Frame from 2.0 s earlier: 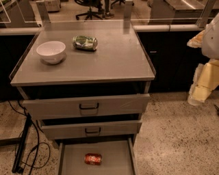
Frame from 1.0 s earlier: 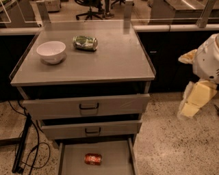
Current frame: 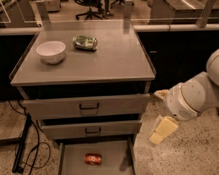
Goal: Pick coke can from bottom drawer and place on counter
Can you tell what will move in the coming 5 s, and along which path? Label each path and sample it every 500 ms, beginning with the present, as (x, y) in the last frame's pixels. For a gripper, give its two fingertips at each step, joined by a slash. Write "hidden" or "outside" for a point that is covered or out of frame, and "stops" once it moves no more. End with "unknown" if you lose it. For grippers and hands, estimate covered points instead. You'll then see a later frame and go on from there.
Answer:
robot gripper with yellow fingers: (154, 94)/(152, 144) (152, 96)/(148, 146) (139, 109)/(133, 159) (136, 117)/(126, 164) (132, 124)/(121, 169) (129, 126)/(118, 170) (122, 133)/(111, 174) (118, 137)/(108, 174) (116, 141)/(106, 174) (114, 144)/(104, 174) (110, 146)/(100, 174)

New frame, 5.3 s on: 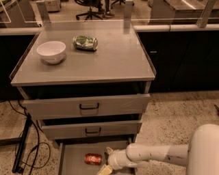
red coke can: (93, 159) (93, 159) (93, 159) (93, 159) (93, 159) (91, 160) (90, 161) (89, 161) (89, 162) (91, 167) (93, 174)
robot gripper with yellow fingers: (107, 148)/(98, 174) (105, 148)/(95, 174) (102, 148)/(92, 174) (100, 149)/(90, 174) (98, 150)/(88, 174) (96, 153)/(88, 172) (94, 155)/(88, 170) (93, 156)/(88, 168) (93, 157)/(88, 168) (94, 162)/(89, 172) (97, 170)/(92, 174)

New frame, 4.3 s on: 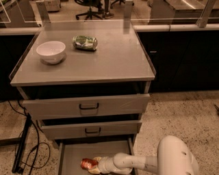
red coke can: (90, 164) (92, 172) (94, 173) (96, 170) (98, 164) (98, 156) (99, 149) (99, 152) (98, 152) (97, 149) (99, 148)
robot gripper with yellow fingers: (93, 159)/(88, 171) (96, 167)/(91, 174) (99, 167)/(94, 174) (101, 164)/(96, 174) (101, 157)/(97, 170) (102, 150)/(98, 164) (102, 142)/(98, 157) (102, 145)/(98, 160) (100, 145)/(98, 160) (100, 141)/(97, 156) (102, 140)/(99, 156)

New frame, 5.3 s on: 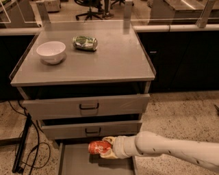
red coke can: (100, 147) (105, 144) (107, 131) (107, 126) (104, 116) (101, 102) (102, 94) (107, 76) (107, 53) (104, 45) (102, 45)
robot gripper with yellow fingers: (103, 139)/(100, 156) (107, 135)/(105, 154) (109, 121)/(107, 142) (110, 116)/(108, 137) (106, 106)/(105, 126) (103, 92)/(102, 112) (104, 83)/(104, 104) (109, 65)/(109, 86) (109, 42)/(109, 62) (105, 34)/(106, 55) (104, 33)/(105, 54)

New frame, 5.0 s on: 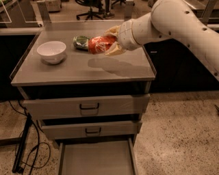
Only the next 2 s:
red coke can: (102, 45) (104, 48) (106, 50) (106, 53) (107, 56)
robot gripper with yellow fingers: (104, 33)/(105, 54) (106, 37)/(107, 57) (107, 40)/(108, 59) (108, 43)/(108, 62) (108, 45)/(108, 64)

